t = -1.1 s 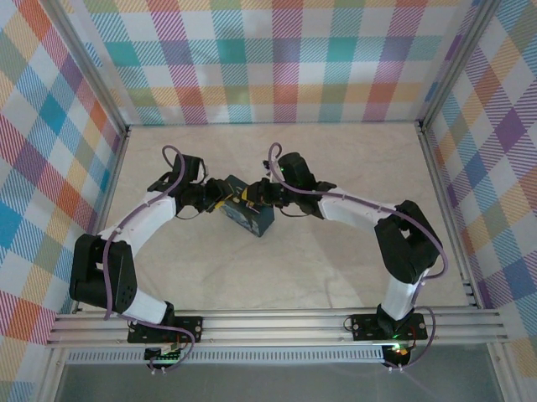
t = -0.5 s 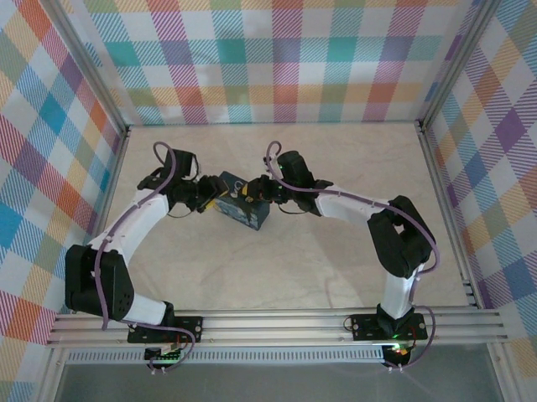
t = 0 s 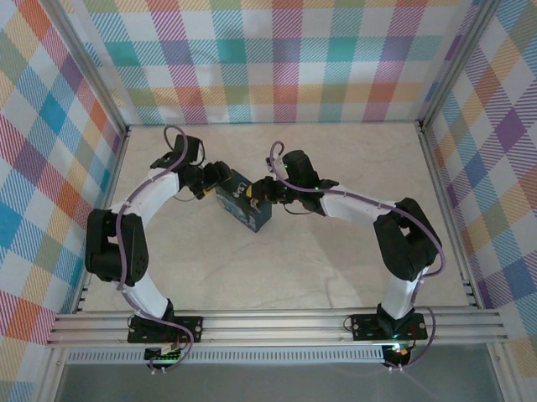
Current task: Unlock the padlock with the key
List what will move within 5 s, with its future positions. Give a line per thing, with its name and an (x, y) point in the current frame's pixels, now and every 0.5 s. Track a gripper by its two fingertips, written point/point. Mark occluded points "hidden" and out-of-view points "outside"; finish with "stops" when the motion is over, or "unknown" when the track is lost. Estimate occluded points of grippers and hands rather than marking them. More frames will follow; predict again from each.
blue painted tin box: (243, 200) (244, 200) (245, 200) (246, 199) (250, 201) (254, 203) stops
small black padlock: (247, 191) (245, 191) (243, 190) (243, 188) (247, 185) (265, 177) (284, 182) (299, 198) (308, 208) stops
small silver keys on a ring: (254, 203) (253, 201) (252, 200) (250, 199) (254, 195) (270, 189) (289, 196) (304, 212) (313, 221) stops
robot's left gripper: (212, 189)/(228, 177) (218, 178)/(235, 165) (225, 178)/(243, 168) (227, 172)/(241, 166) (234, 178)/(246, 173) (227, 183)/(245, 174) (217, 172)/(236, 162) (209, 186)/(229, 176) (206, 185)/(228, 176) (211, 187)/(232, 178) (210, 187)/(232, 179)
robot's right gripper: (249, 193)/(251, 193) (249, 195)/(250, 195) (247, 193)/(248, 194) (244, 190)/(245, 191) (250, 183)/(252, 183) (262, 181)/(264, 181) (303, 175)/(305, 176) (319, 198)/(326, 200) (285, 192)/(303, 181) (262, 207)/(273, 184) (260, 210)/(269, 189)

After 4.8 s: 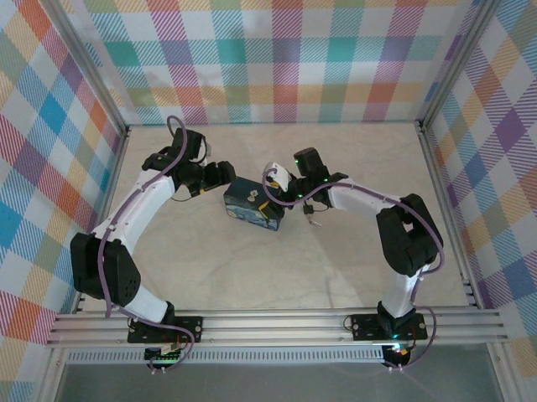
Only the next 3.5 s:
blue painted tin box: (254, 203) (254, 203) (253, 201) (250, 192) (246, 186) (242, 187) stops
robot's left gripper: (210, 187)/(232, 178) (210, 189)/(232, 180) (207, 187)/(229, 178) (205, 181)/(226, 172) (204, 181)/(225, 171) (182, 198)/(211, 190) (169, 206)/(198, 203) (169, 198)/(198, 195)
robot's right gripper: (261, 209)/(270, 186) (258, 206)/(266, 189) (257, 202)/(266, 189) (257, 183)/(267, 187) (255, 182)/(270, 188) (289, 175)/(313, 171) (346, 212)/(374, 211) (356, 195)/(383, 195)

